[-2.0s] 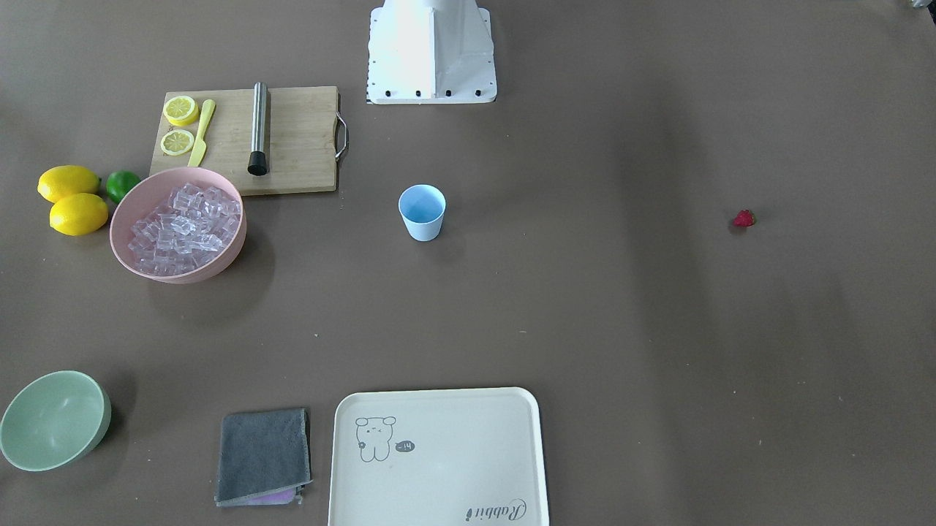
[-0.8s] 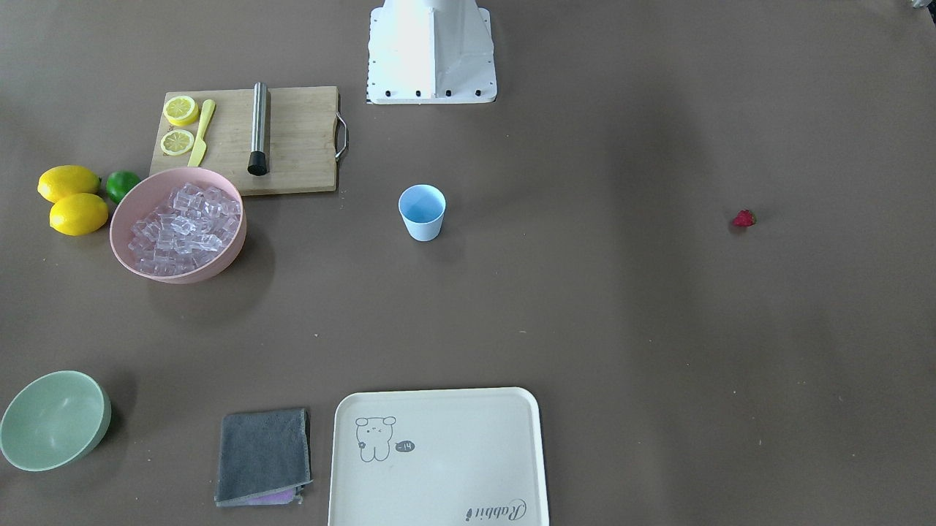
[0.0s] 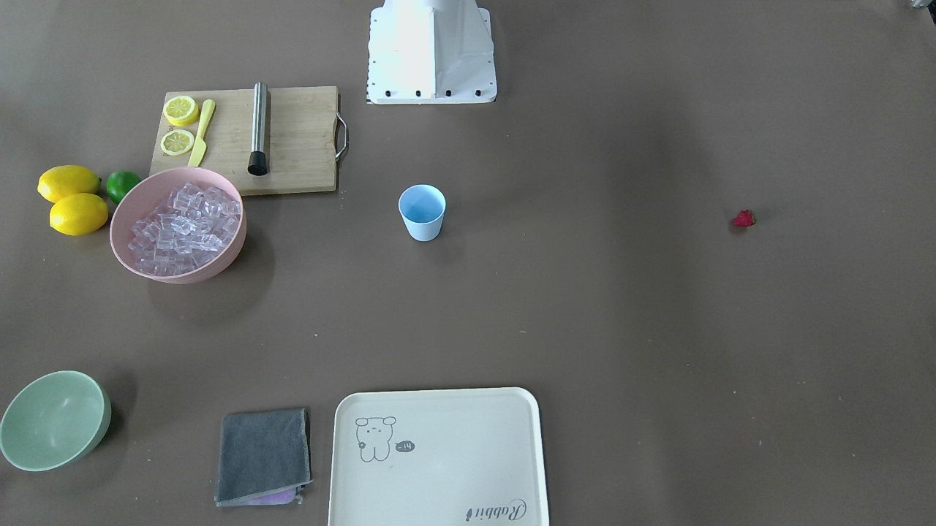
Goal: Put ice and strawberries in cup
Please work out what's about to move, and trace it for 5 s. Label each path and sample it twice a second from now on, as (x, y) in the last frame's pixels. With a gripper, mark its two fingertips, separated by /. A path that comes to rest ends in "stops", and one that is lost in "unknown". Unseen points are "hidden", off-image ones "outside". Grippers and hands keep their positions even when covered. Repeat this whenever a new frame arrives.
clear ice cube: (187, 219) (187, 219) (187, 219) (187, 219) (187, 219) (187, 219) (187, 219) (187, 219) (187, 218) (248, 210) (320, 202)
robot's left gripper: outside outside/(925, 183) outside/(924, 192) outside/(924, 193) outside/(916, 195) outside/(914, 195) outside/(913, 195) stops
robot's right gripper: outside outside (43, 216)/outside (159, 224)/(101, 222) (197, 220)/(145, 218) (201, 222)/(152, 220) (203, 221)/(159, 220) (200, 221)/(164, 220) (197, 220)/(181, 220) (216, 218)/(199, 218) (305, 209)/(289, 208)

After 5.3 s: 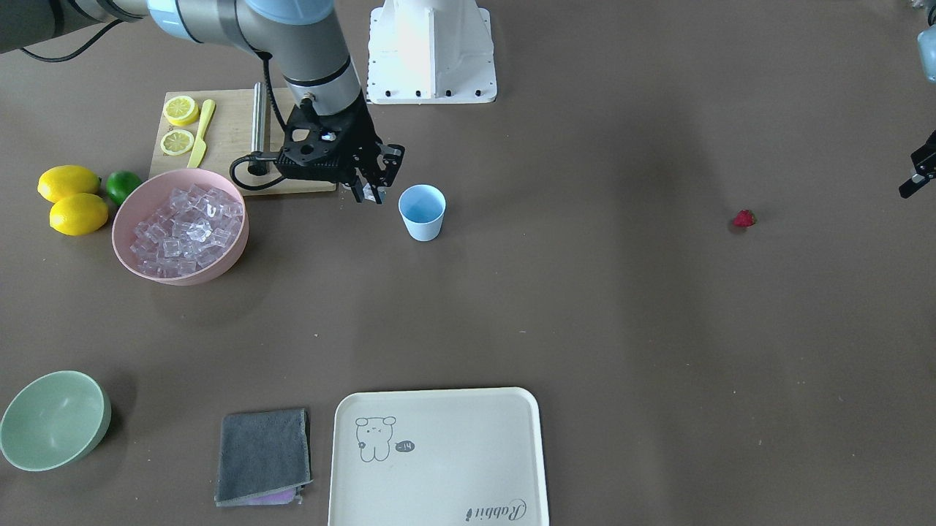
robot's left gripper: outside/(906, 195) outside/(903, 195) outside/(900, 196) outside/(897, 196) outside/(893, 197) stops
robot's right gripper: (376, 201)/(360, 200) (417, 194)/(401, 193) (428, 193)/(389, 192) (400, 208)/(342, 207) (283, 247)/(221, 251) (217, 251)/(159, 259) (190, 234)/(145, 238) (220, 223)/(182, 226) (226, 226)/(191, 229) (222, 224)/(187, 229) (212, 229)/(177, 234)

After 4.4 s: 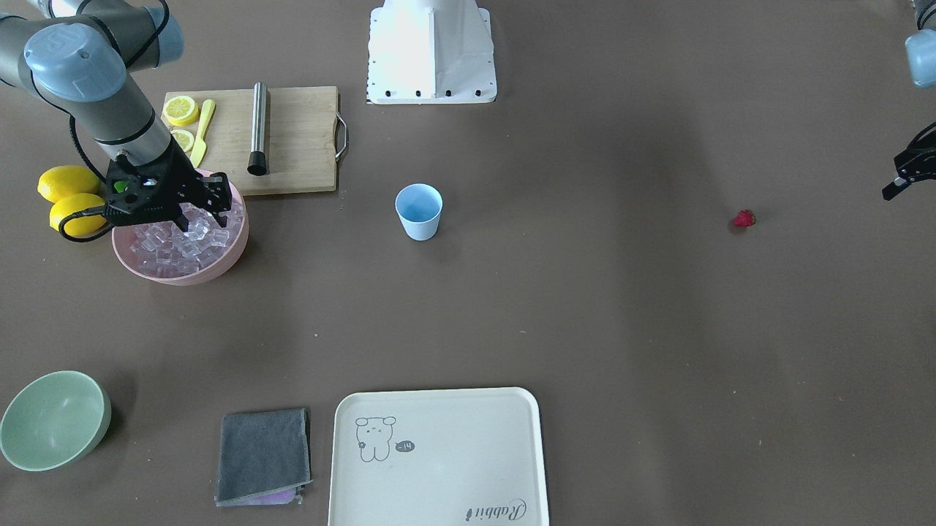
clear ice cube: (197, 232) (196, 233) (195, 233) (225, 231) (290, 226) (354, 221) (387, 219) (417, 216) stops
robot's right gripper: (223, 224)/(188, 228) (214, 228)/(178, 233) (211, 231)/(179, 236) (209, 230)/(193, 233) (247, 224)/(231, 226) (362, 223)/(346, 223) (418, 211)/(402, 210) (428, 206)/(392, 203) (391, 212)/(335, 212) (290, 227)/(234, 232) (195, 229)/(143, 230)

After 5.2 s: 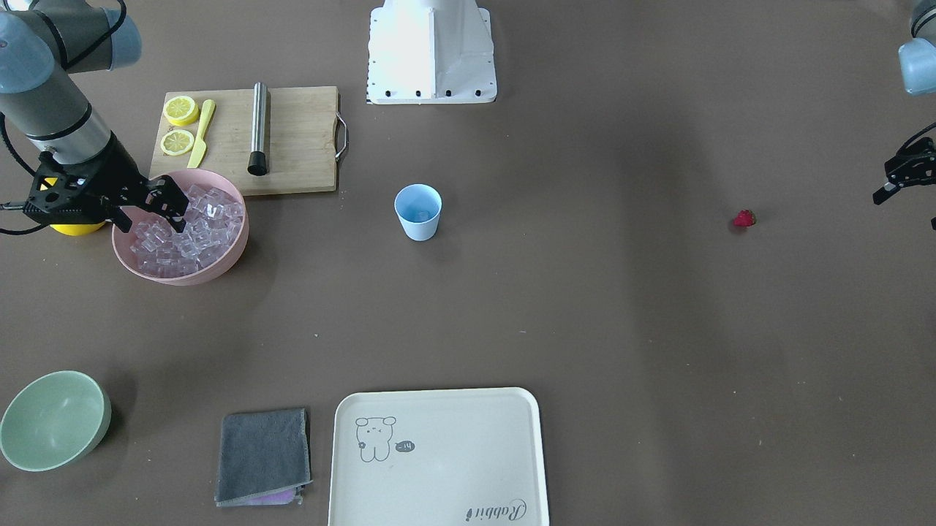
robot's left gripper: (934, 226)/(879, 202) (932, 226)/(877, 202) (931, 227)/(876, 203) (929, 228)/(874, 203) (922, 228)/(868, 203) (921, 228)/(867, 203) (921, 228)/(867, 203) (915, 229)/(862, 204) stops
robot's right gripper: (180, 229)/(131, 229) (180, 236)/(139, 235) (226, 210)/(190, 213) (214, 205)/(181, 211) (203, 208)/(173, 214) (192, 207)/(160, 213) (192, 205)/(160, 211) (205, 205)/(174, 211) (215, 203)/(186, 208) (219, 199)/(196, 203) (210, 203)/(191, 207)

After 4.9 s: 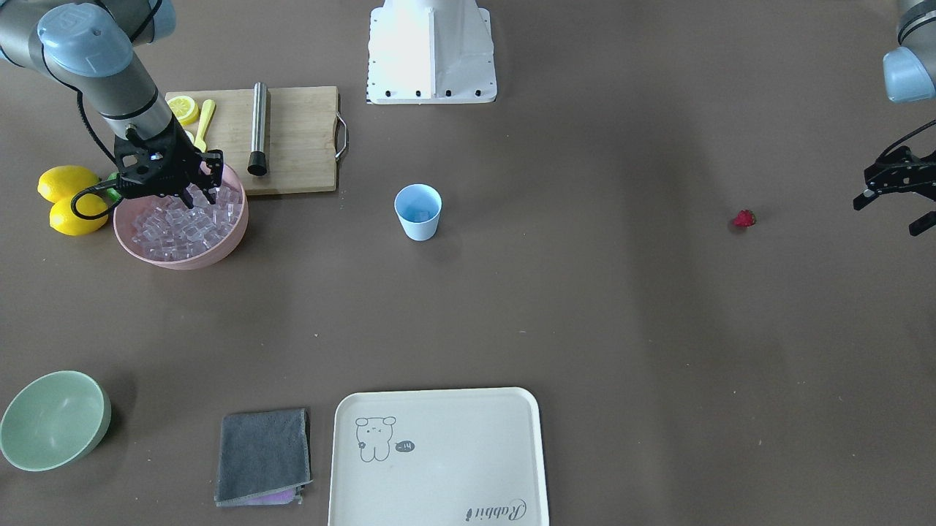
clear ice cube: (202, 199) (267, 200) (332, 202) (398, 203) (410, 201) (415, 203) (418, 208) stops
robot's left gripper: (912, 232)/(859, 208) (912, 232)/(859, 208) (912, 232)/(859, 209) (912, 234)/(860, 211) (913, 235)/(860, 212) (912, 235)/(860, 212) (912, 234)/(860, 212) (905, 230)/(855, 212) (856, 234)/(807, 221) (819, 226)/(772, 215) (795, 231)/(748, 222)
robot's right gripper: (212, 203)/(193, 206) (240, 206)/(219, 209) (329, 208)/(309, 209) (411, 208)/(391, 207) (421, 202)/(402, 201) (438, 198)/(388, 197) (372, 226)/(311, 227) (153, 270)/(78, 284) outside outside outside

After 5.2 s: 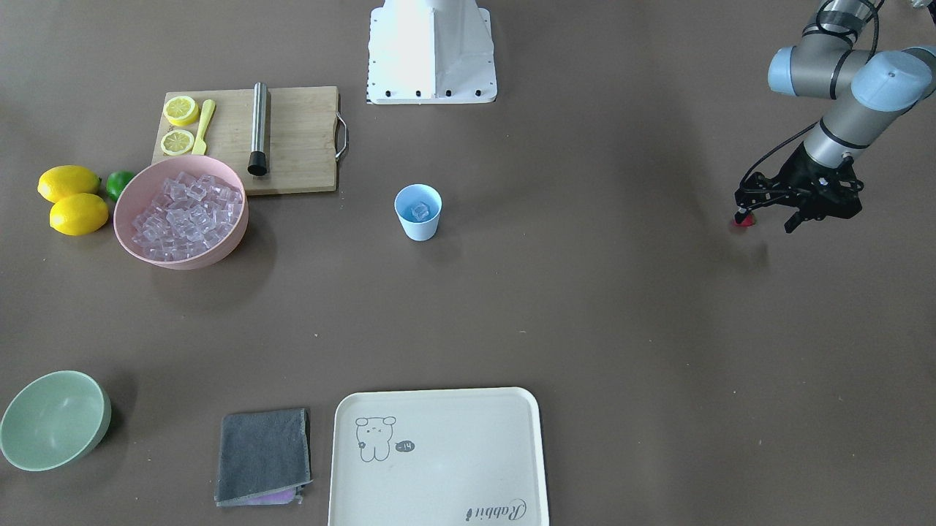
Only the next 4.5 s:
red strawberry: (743, 219) (743, 219) (742, 217) (740, 214) (694, 211) (622, 207) (551, 203) (504, 199) (457, 194) (423, 191)
robot's left gripper: (788, 231)/(741, 222) (775, 231)/(730, 222) (764, 229)/(739, 223) (760, 224)/(739, 219) (738, 213)/(722, 208) (661, 223)/(646, 217) (551, 205)/(536, 199) (459, 178)/(445, 172) (428, 184)/(413, 177) (440, 202)/(420, 194)

